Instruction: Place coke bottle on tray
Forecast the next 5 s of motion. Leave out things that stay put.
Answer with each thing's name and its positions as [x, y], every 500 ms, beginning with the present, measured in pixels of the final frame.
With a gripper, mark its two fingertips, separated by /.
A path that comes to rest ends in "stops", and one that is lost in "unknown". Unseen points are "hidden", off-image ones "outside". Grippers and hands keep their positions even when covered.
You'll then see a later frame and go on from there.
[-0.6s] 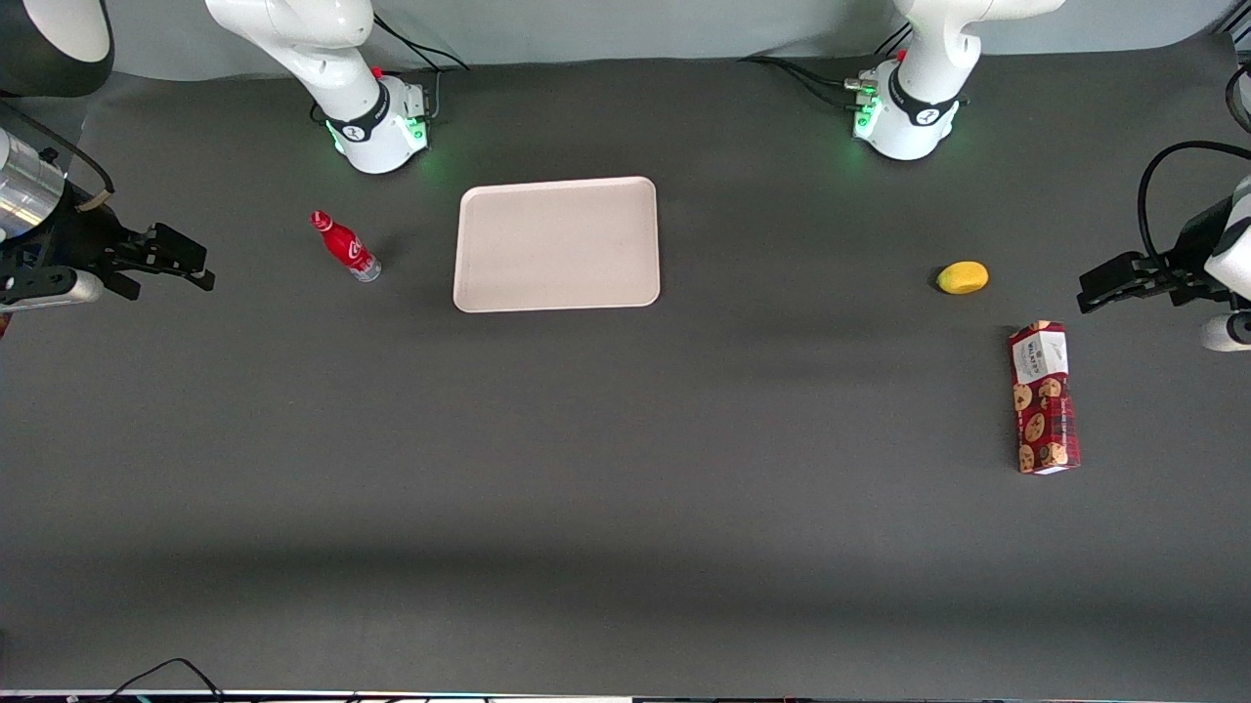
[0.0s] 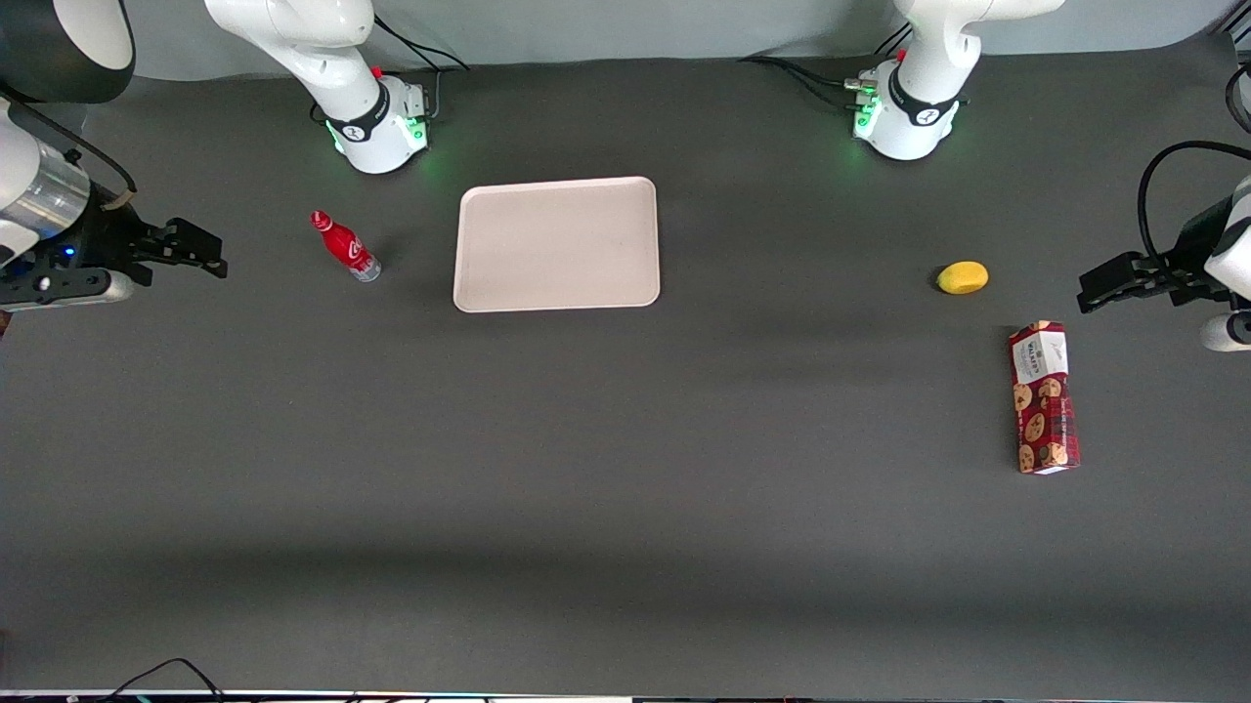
red coke bottle: [346, 246] [346, 246] [346, 246] [346, 246] [346, 246] [346, 246] [348, 248] [348, 245] [326, 227] [356, 189] [458, 214]
gripper: [157, 279]/[226, 272] [230, 244]/[290, 238] [277, 236]/[331, 231] [288, 233]/[341, 228] [299, 230]/[349, 225] [305, 229]/[351, 224] [323, 230]/[341, 228] [324, 226]/[341, 224] [296, 209]/[315, 206] [318, 159]/[340, 154] [428, 178]/[449, 174]

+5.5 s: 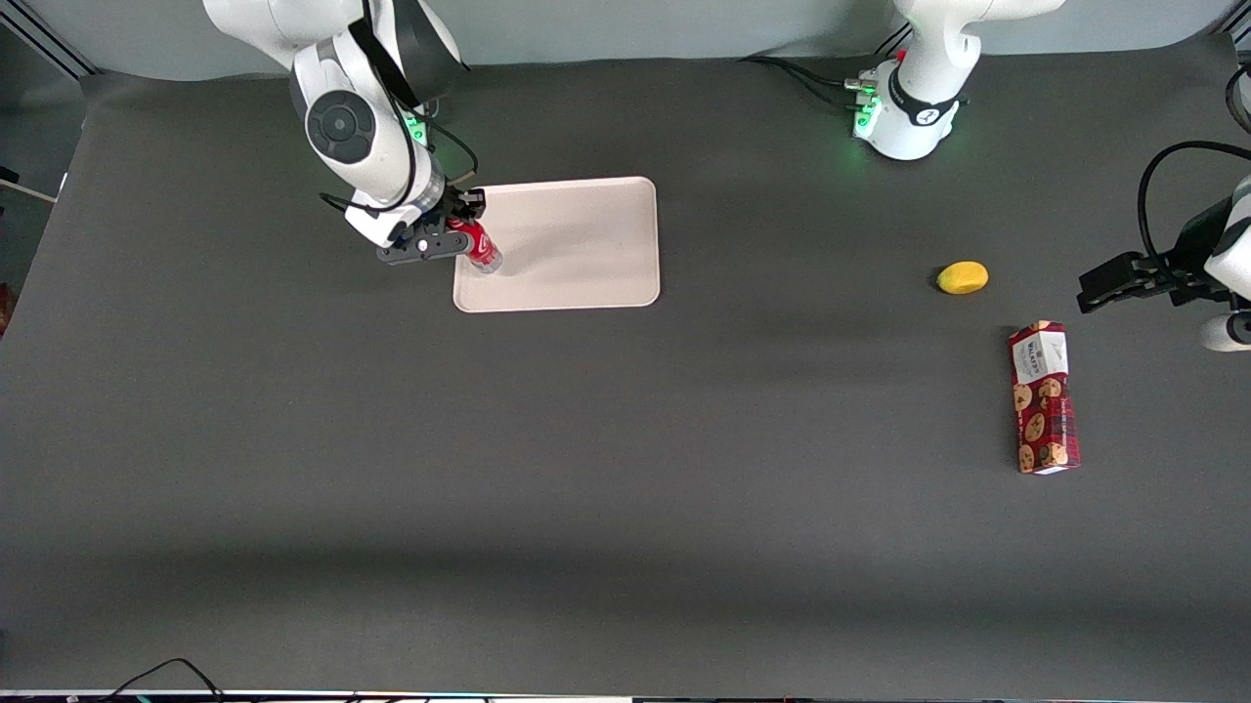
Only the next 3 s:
gripper: [452, 224]/[470, 221] [453, 227]/[471, 224] [464, 227]/[482, 225] [447, 228]/[497, 223] [399, 250]/[455, 248] [308, 286]/[372, 285] [177, 316]/[249, 319]

